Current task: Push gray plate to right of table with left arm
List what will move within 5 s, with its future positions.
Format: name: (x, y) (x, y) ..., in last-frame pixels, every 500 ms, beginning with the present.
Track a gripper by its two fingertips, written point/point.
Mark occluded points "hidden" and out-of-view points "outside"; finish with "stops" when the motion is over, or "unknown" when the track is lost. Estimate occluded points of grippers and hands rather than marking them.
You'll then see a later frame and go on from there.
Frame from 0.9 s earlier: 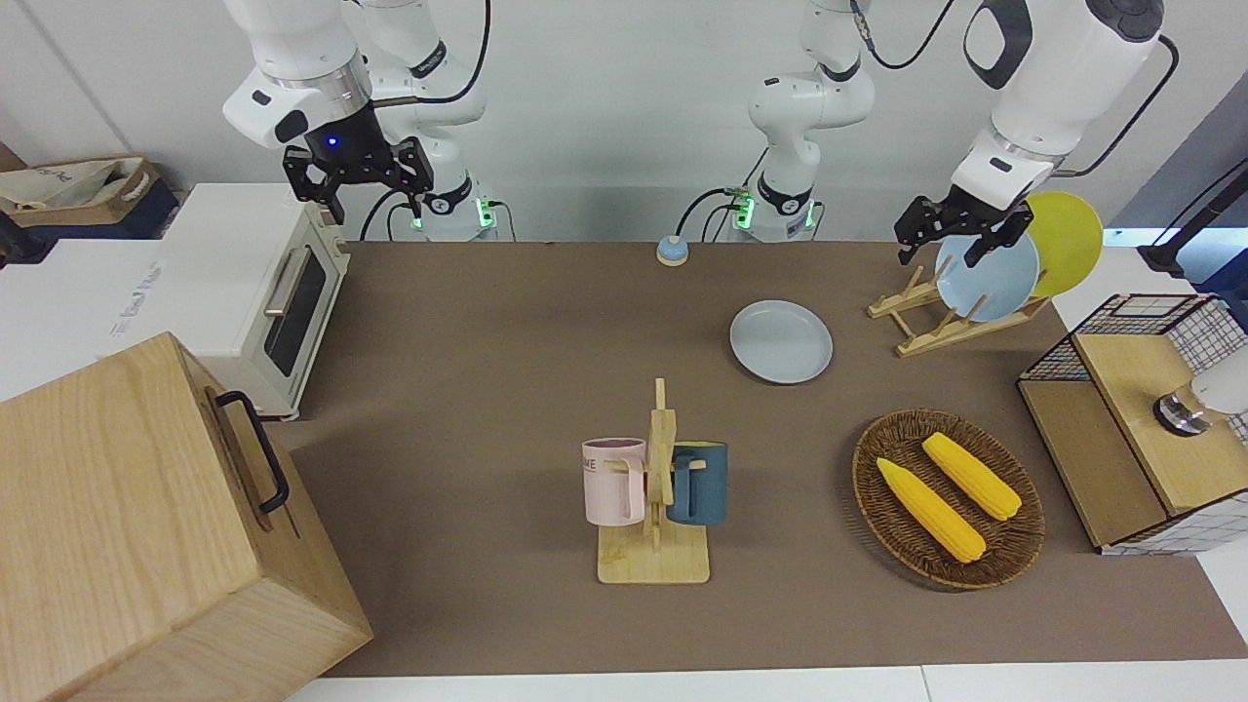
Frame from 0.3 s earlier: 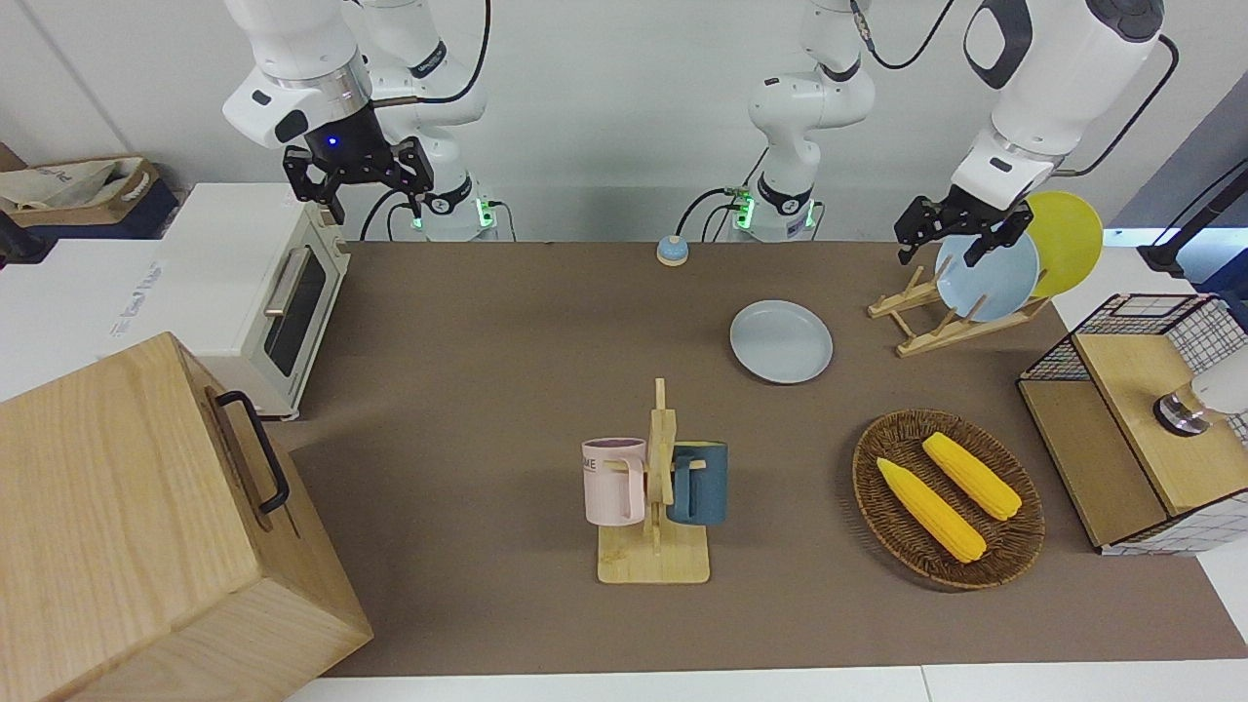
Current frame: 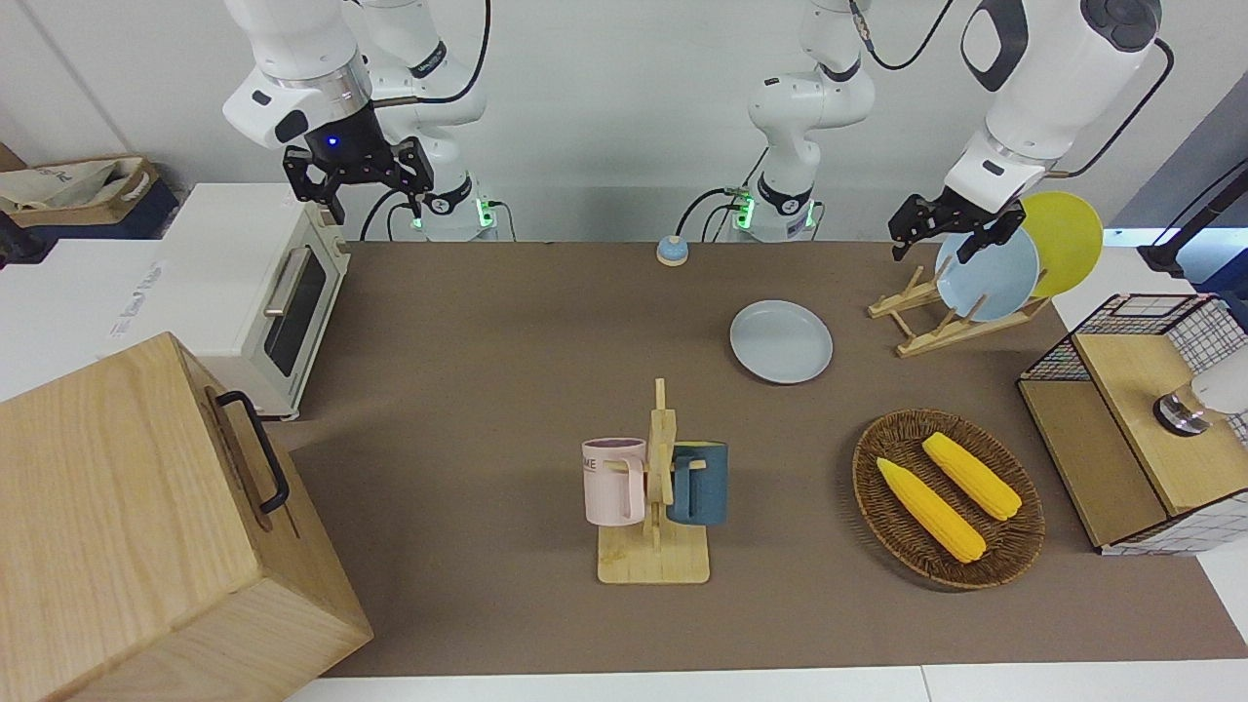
gray plate: (780, 341) (780, 341) (780, 341) (780, 341) (780, 341) (780, 341) (780, 341) (780, 341) (777, 341) (749, 344) (663, 345)
right gripper: (897, 259)/(961, 263) (886, 263)/(948, 266) (868, 283)/(924, 285) (855, 294)/(910, 298) (823, 312)/(875, 315) (805, 329)/(853, 331) (808, 337)/(841, 339) (815, 342)/(830, 343) (816, 343)/(822, 343) (788, 345)/(794, 345) (703, 345)/(709, 345)

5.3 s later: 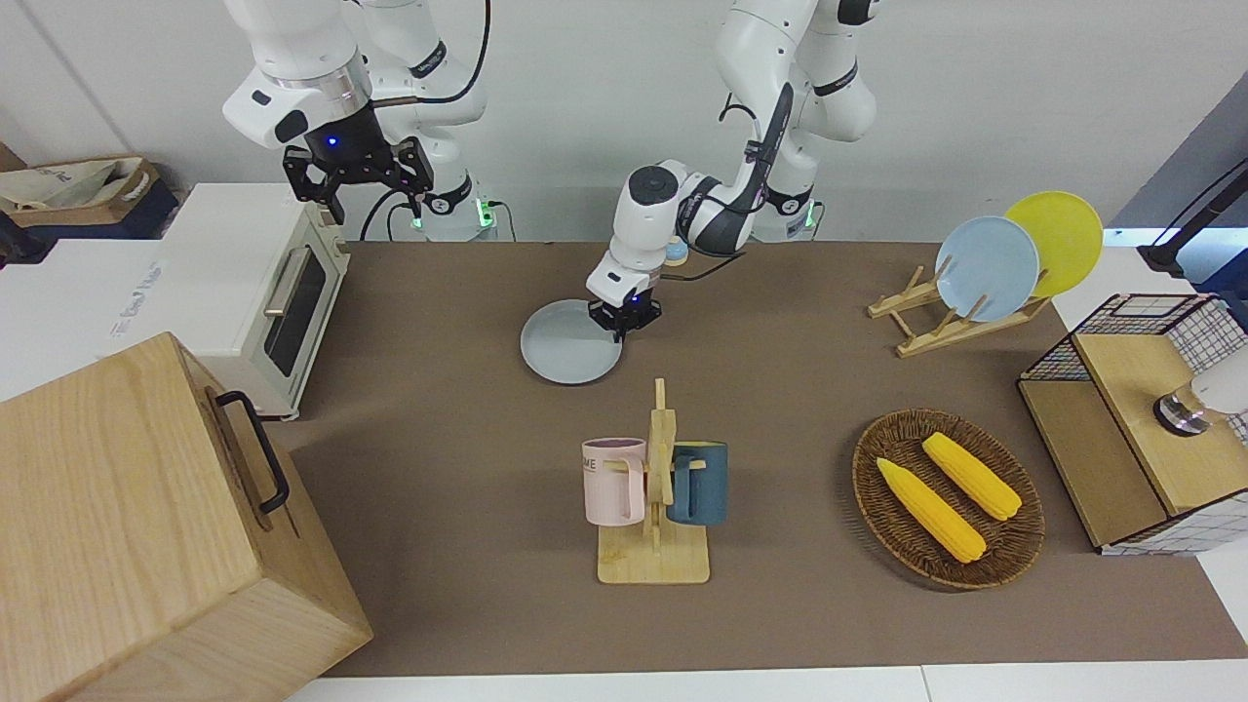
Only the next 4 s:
gray plate: (571, 341) (552, 339) (532, 336) stops
right gripper: (614, 341)/(620, 341) (591, 339)/(610, 339) (567, 336)/(601, 336) (560, 334)/(607, 333) (627, 330)/(680, 329) (703, 320)/(758, 319) (756, 309)/(813, 307) (796, 299)/(858, 297) (868, 261)/(934, 262)

